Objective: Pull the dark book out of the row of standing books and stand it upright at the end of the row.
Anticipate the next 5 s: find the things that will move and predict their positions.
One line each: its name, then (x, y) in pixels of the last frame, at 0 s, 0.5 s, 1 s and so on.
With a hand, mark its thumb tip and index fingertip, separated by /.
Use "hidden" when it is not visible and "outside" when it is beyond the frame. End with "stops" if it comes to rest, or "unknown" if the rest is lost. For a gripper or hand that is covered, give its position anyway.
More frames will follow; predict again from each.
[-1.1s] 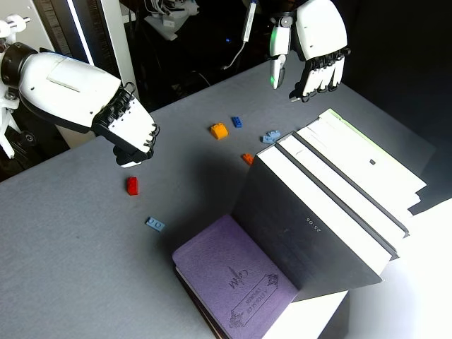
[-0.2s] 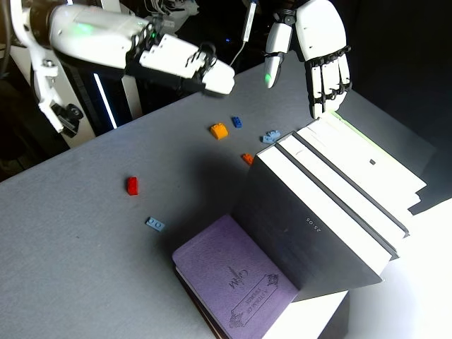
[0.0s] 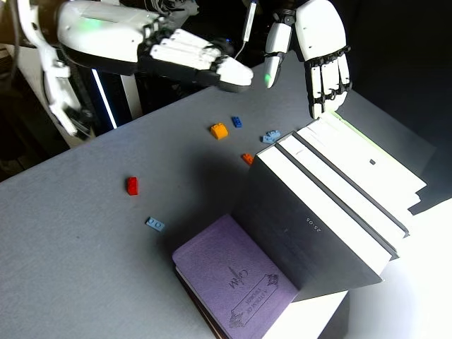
dark hardcover book: (312, 216) (312, 216) (312, 216) (311, 215) (303, 204) (286, 178) (268, 154) (253, 152) (240, 160) (239, 164) (236, 171)
left robot hand: (180, 69)/(244, 76) (213, 62)/(269, 101) (239, 78)/(293, 123) (256, 101)/(302, 142) (234, 90)/(281, 129) (210, 76)/(254, 108) (188, 74)/(222, 99) (169, 80)/(198, 107) (158, 103)/(176, 128) (154, 108)/(175, 134) (143, 114)/(174, 142)

